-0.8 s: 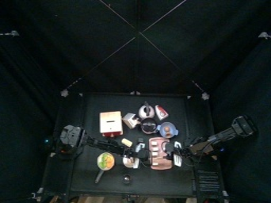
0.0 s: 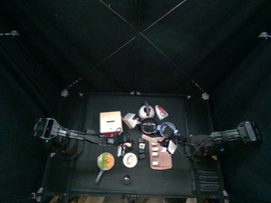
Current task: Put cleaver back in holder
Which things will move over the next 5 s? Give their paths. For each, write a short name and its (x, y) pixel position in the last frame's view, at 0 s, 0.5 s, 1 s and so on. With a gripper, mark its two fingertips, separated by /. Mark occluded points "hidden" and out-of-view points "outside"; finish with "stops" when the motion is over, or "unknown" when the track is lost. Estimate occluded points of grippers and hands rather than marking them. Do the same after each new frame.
wooden toy cleaver: (151, 140) (145, 134) (139, 127) (136, 125) (136, 125) (137, 125) (138, 126) (137, 126) (137, 125) (136, 123) (135, 121)
robot's left gripper: (133, 137)/(133, 145) (124, 116)/(126, 123) (126, 114)/(129, 121) (127, 115)/(130, 121) (128, 114)/(131, 121) (129, 115)/(132, 121) (131, 116)/(134, 123) stops
robot's right gripper: (159, 141)/(160, 139) (150, 130)/(151, 128) (145, 133)/(147, 131) (145, 131)/(147, 129) (147, 132)/(148, 131) (147, 133)/(148, 131) (147, 134)/(149, 133) (146, 133)/(147, 131) (142, 127)/(143, 126) (136, 122)/(140, 119) (133, 123)/(140, 117)

